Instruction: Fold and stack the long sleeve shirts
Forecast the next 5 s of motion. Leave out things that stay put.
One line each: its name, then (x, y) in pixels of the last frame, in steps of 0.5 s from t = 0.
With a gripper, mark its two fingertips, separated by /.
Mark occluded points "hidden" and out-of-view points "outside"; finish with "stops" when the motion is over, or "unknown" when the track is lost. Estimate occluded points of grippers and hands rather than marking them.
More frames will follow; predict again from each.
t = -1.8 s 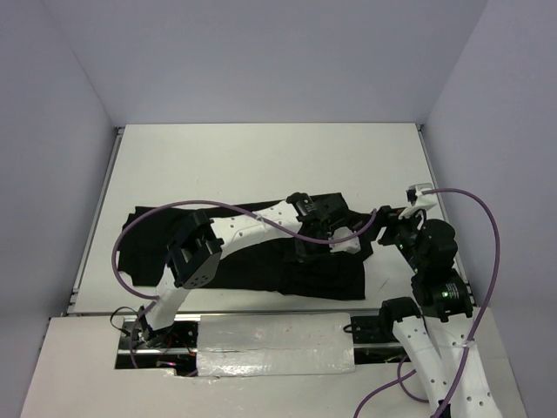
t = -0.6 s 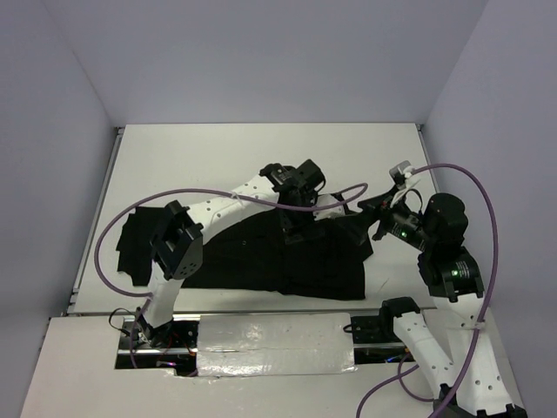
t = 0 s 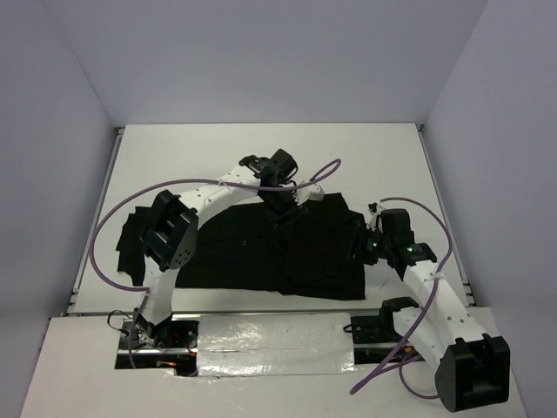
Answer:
black long sleeve shirt: (254, 247) (254, 247) (254, 247) (254, 247) (254, 247) (254, 247) (254, 247) (253, 245) (249, 233) (251, 219) (252, 218)
robot's left gripper: (287, 229)/(292, 240) (289, 233)/(293, 241) (292, 238)/(292, 238) (293, 233)/(293, 233) (290, 221)/(297, 235) (185, 149)/(206, 163) (135, 207)/(156, 213) (146, 214)/(146, 214) (147, 223)/(147, 223) (153, 251)/(156, 252) (142, 235)/(151, 240)
robot's right gripper: (335, 252)/(345, 256) (330, 253)/(338, 257) (334, 254)/(334, 254) (340, 250)/(340, 250) (337, 250)/(350, 255) (357, 232)/(374, 248) (351, 263)/(367, 283) (359, 273)/(359, 273) (355, 206)/(355, 206) (363, 160)/(369, 163) (353, 193)/(358, 198)

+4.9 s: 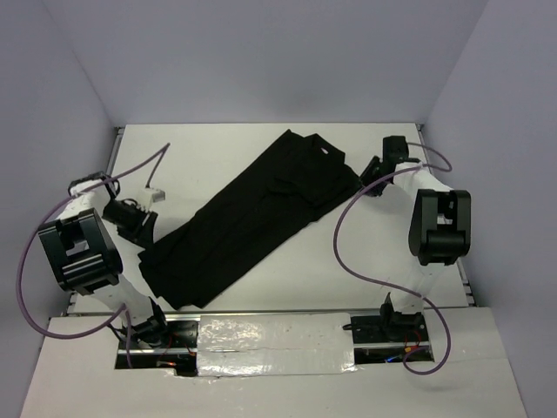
black long sleeve shirt: (251, 219) (257, 214) (263, 212) (270, 214) (277, 215) (283, 216) (284, 216) (284, 216) (284, 216) (287, 216) (291, 216)
robot's left gripper: (146, 244)/(154, 248) (147, 236)/(155, 240) (184, 235)/(191, 242) (205, 260)/(208, 264) (225, 289)/(225, 291) (236, 276)/(232, 290) (232, 174)/(225, 205) (229, 277)/(209, 293) (251, 287)/(235, 296) (253, 294)/(253, 294) (257, 284)/(257, 284)
robot's right gripper: (355, 186)/(360, 191) (350, 180)/(350, 180) (344, 138)/(348, 144) (331, 179)/(338, 184) (306, 191)/(309, 193) (324, 196)/(331, 199) (346, 182)/(373, 186) (317, 256)/(337, 260) (306, 284)/(324, 291) (308, 295)/(308, 295) (315, 294)/(315, 294)

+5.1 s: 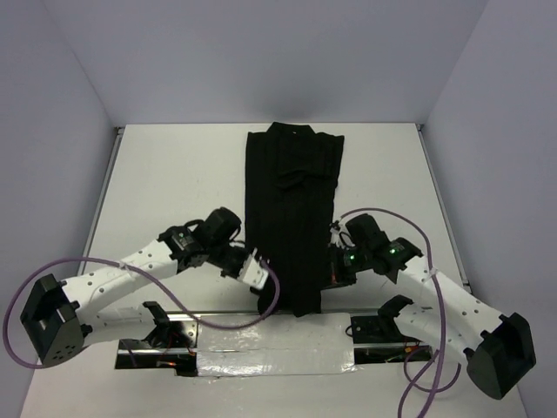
black long sleeve shirt: (292, 215) (292, 190) (292, 186) stops
robot's left gripper: (258, 274)/(258, 274) (269, 209)/(269, 209) (261, 184)/(261, 184) (260, 184)/(261, 184) (259, 171)/(262, 174) (254, 159)/(259, 163) (251, 166)/(256, 170) (249, 165)/(253, 169) (253, 166)/(259, 171) (251, 174)/(259, 179) (258, 176)/(258, 176)
robot's right gripper: (315, 287)/(315, 287) (317, 222)/(317, 222) (320, 198)/(320, 198) (323, 186)/(329, 191) (332, 170)/(338, 172) (316, 221)/(316, 221) (308, 197)/(308, 197) (324, 159)/(324, 159) (322, 177)/(331, 175) (307, 181)/(315, 174) (311, 174)/(311, 174)

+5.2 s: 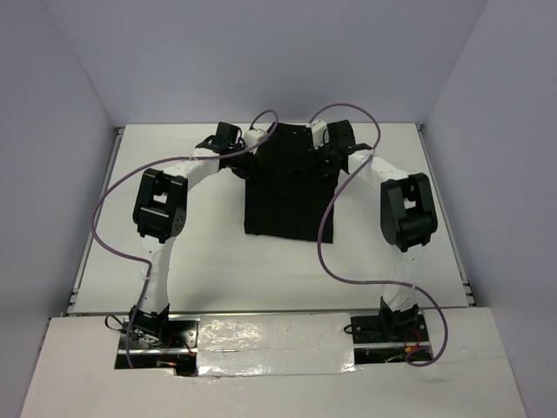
robot's left gripper: (258, 177)/(258, 177) (258, 175)/(258, 175) (262, 161)/(262, 161) (258, 168)/(259, 168) (257, 169)/(259, 170) (257, 171)/(258, 171) (256, 167)/(256, 167) (244, 152)/(261, 162) (248, 222)/(259, 233) (259, 226)/(259, 226) (249, 238)/(249, 238)
robot's right gripper: (321, 168)/(321, 168) (331, 157)/(331, 157) (326, 158)/(326, 158) (329, 159)/(339, 157) (306, 179)/(316, 178) (320, 189)/(320, 189) (330, 180)/(330, 180) (333, 187)/(340, 188) (332, 221)/(339, 223) (333, 227)/(333, 227) (333, 230)/(333, 230)

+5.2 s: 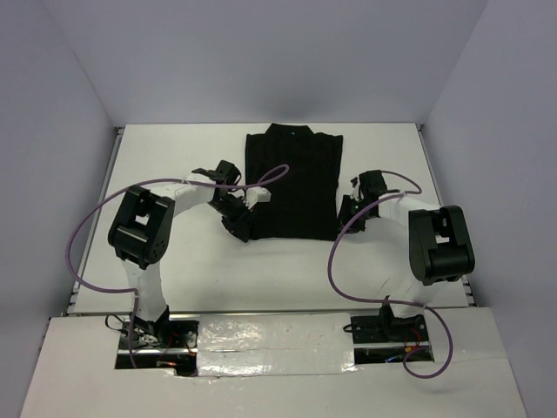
black long sleeve shirt: (292, 184) (292, 184) (292, 184) (292, 184) (292, 186) (290, 199) (283, 235) (280, 236) (280, 231) stops
robot's left gripper: (246, 237)/(248, 241) (250, 210)/(249, 222) (264, 229)/(256, 250) (259, 231)/(259, 232) (259, 232)/(259, 232) (252, 242)/(252, 242) (241, 265)/(241, 265) (248, 208)/(248, 208) (242, 199)/(242, 199) (221, 193)/(230, 204) (220, 230)/(231, 236)
robot's right gripper: (333, 230)/(336, 231) (334, 202)/(355, 208) (340, 204)/(362, 212) (327, 229)/(348, 239) (322, 232)/(323, 233) (321, 247)/(321, 247) (324, 275)/(324, 275) (327, 222)/(327, 222) (316, 197)/(316, 197) (315, 186)/(324, 190) (318, 190)/(329, 192)

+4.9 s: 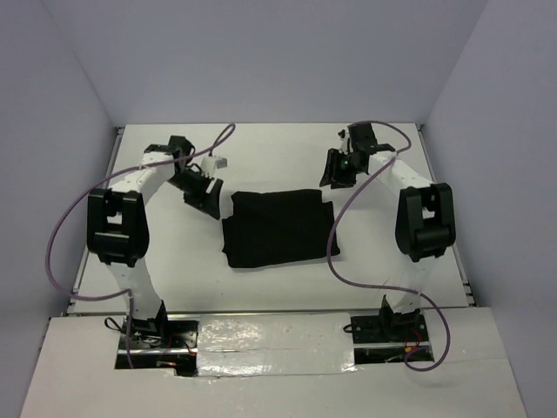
black long sleeve shirt: (280, 229) (281, 229) (281, 226) (276, 226) (274, 228) (274, 228) (274, 228) (272, 223) (270, 219) stops
robot's left gripper: (210, 212)/(221, 217) (226, 246)/(239, 253) (235, 258)/(235, 258) (226, 258)/(229, 261) (218, 202)/(229, 216) (223, 191)/(238, 196) (237, 200)/(237, 200) (236, 184)/(236, 184) (226, 167)/(241, 175) (211, 224)/(224, 231) (220, 250)/(220, 250)
robot's right gripper: (320, 185)/(330, 187) (310, 198)/(321, 199) (315, 188)/(315, 188) (309, 184)/(320, 187) (315, 188)/(338, 191) (317, 240)/(336, 245) (323, 241)/(323, 241) (319, 246)/(319, 246) (304, 206)/(323, 213) (310, 201)/(318, 203) (313, 197)/(313, 197)

